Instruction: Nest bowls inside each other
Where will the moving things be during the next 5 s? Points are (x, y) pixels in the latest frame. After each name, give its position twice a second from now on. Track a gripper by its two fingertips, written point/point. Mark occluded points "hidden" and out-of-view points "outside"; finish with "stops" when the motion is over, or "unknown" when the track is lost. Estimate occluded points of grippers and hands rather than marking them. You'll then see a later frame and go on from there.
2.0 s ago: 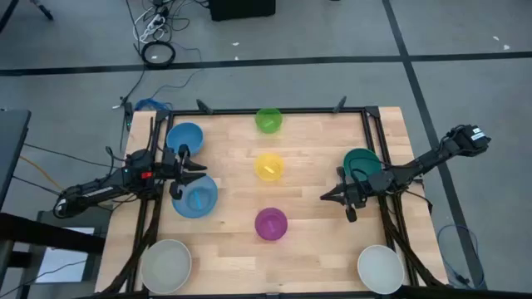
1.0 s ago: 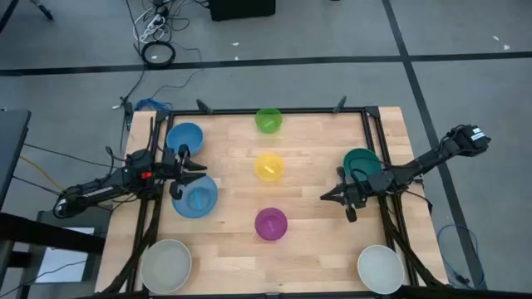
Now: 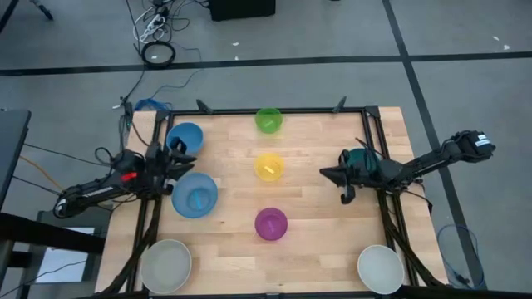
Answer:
translucent blue bowl: (194, 195) (194, 195) (194, 195) (194, 195) (194, 195) (194, 195) (194, 195) (194, 195) (212, 196) (230, 197) (243, 189)
robot's left gripper: (195, 158)/(193, 165) (183, 155)/(180, 161) (186, 155)/(183, 161) (208, 165)/(207, 169) (216, 170)/(216, 173) (220, 170)/(221, 174) (203, 169)/(204, 177) (206, 171)/(205, 183) (211, 178)/(211, 183) (235, 175)/(235, 175) (242, 167)/(242, 169)
robot's right gripper: (320, 171)/(320, 170) (325, 164)/(325, 164) (325, 163)/(325, 163) (323, 147)/(323, 147) (321, 143)/(321, 143) stops

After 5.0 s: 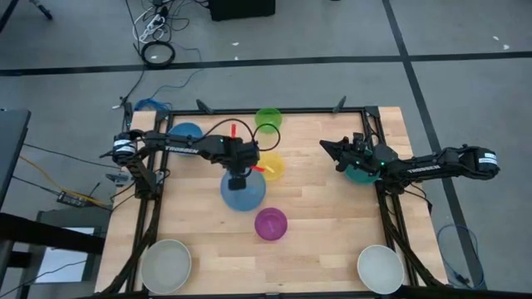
grey bowl: (166, 267) (166, 267) (166, 267) (166, 267) (166, 267) (169, 262) (188, 241) (208, 219) (224, 206) (238, 199) (245, 199)
robot's left gripper: (242, 167)/(242, 169) (237, 168)/(238, 174) (214, 178)/(214, 188) (195, 222)/(194, 233) (183, 243)/(180, 255) (182, 238)/(180, 247) (189, 232)/(188, 232) (204, 200)/(204, 200) (228, 170)/(228, 170) (236, 177)/(236, 177) (242, 171)/(244, 179)

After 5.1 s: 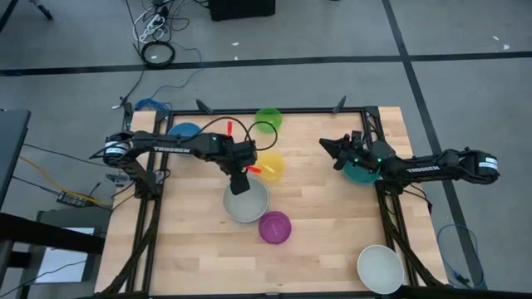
white bowl: (381, 269) (381, 269) (381, 269) (381, 269) (381, 269) (381, 269) (381, 269) (373, 264) (349, 248) (310, 222) (289, 226)
robot's left gripper: (241, 170)/(243, 178) (207, 144)/(212, 154) (185, 151)/(191, 160) (185, 151)/(190, 160) (196, 149)/(202, 157) (204, 144)/(210, 153) (212, 144)/(218, 153) (213, 148)/(219, 157) (211, 146)/(218, 155) (211, 135)/(217, 144) (201, 127)/(209, 136)
robot's right gripper: (320, 141)/(320, 140) (307, 155)/(308, 151) (305, 156)/(306, 150) (307, 157)/(309, 150) (324, 194)/(326, 188) (365, 239)/(367, 232) (374, 253)/(377, 245) (374, 247)/(375, 241) (346, 227)/(346, 226) (309, 196)/(309, 196) (288, 205)/(288, 205)

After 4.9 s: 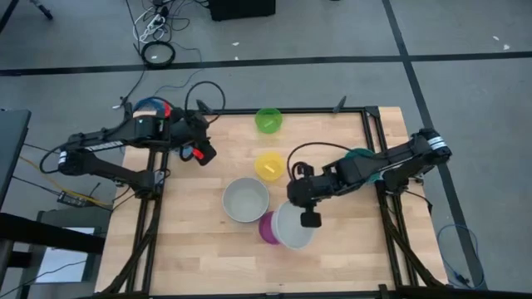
white bowl: (293, 225) (277, 229) (256, 208) (251, 201) stops
solid blue bowl: (185, 140) (185, 140) (185, 140) (185, 140) (185, 140) (185, 140) (185, 140) (185, 140) (187, 142) (213, 151) (238, 179)
robot's left gripper: (202, 128)/(210, 137) (196, 125)/(204, 134) (196, 125)/(204, 134) (196, 125)/(204, 134) (195, 126)/(203, 135) (183, 145)/(191, 153) (188, 148)/(196, 156) (192, 148)/(198, 156) (200, 155)/(201, 156) (216, 157)/(216, 158) (229, 202)/(229, 203)
robot's right gripper: (292, 202)/(292, 202) (273, 212)/(273, 212) (251, 184)/(251, 184) (246, 181)/(246, 181) (242, 180)/(242, 174) (245, 158)/(245, 145) (271, 136)/(272, 123) (275, 140)/(276, 127) (285, 138)/(286, 125) (319, 122)/(324, 110) (336, 120)/(341, 109)

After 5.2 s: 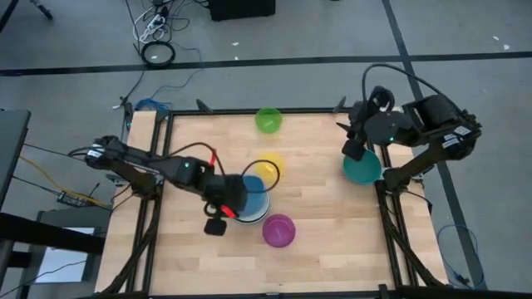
teal bowl: (362, 166) (362, 166) (362, 166) (362, 166) (362, 166) (362, 166) (362, 166) (359, 165) (342, 165) (308, 177) (274, 188)
robot's left gripper: (240, 215)/(240, 215) (239, 213)/(238, 219) (235, 195)/(234, 207) (228, 183)/(227, 195) (235, 203)/(235, 214) (233, 214)/(233, 224) (242, 211)/(240, 222) (239, 188)/(238, 200) (231, 166)/(233, 179) (220, 141)/(226, 152) (212, 126)/(219, 136)
robot's right gripper: (337, 123)/(343, 112) (338, 143)/(343, 133) (348, 169)/(355, 161) (347, 178)/(353, 172) (347, 174)/(353, 168) (347, 173)/(353, 168) (343, 175)/(350, 171) (343, 178)/(347, 174) (329, 174)/(329, 174) (280, 185)/(280, 185) (261, 208)/(261, 208)

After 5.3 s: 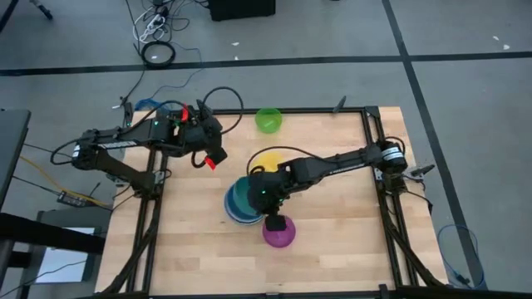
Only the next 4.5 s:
translucent green bowl: (269, 120) (269, 120) (269, 120) (269, 120) (269, 120) (266, 128) (264, 136) (262, 144) (253, 165) (247, 179)
robot's left gripper: (211, 125)/(218, 135) (211, 125)/(219, 135) (230, 144)/(236, 154) (245, 142)/(250, 149) (257, 128)/(263, 132) (253, 121)/(260, 125) (254, 126)/(260, 129) (256, 136)/(256, 136) (244, 138)/(244, 138) (247, 174)/(247, 174)
robot's right gripper: (258, 214)/(258, 214) (257, 216)/(256, 212) (262, 181)/(262, 171) (298, 139)/(300, 128) (299, 143)/(301, 133) (299, 143)/(302, 133) (298, 142)/(300, 132) (299, 140)/(301, 132) (302, 140)/(304, 132) (308, 145)/(310, 137)

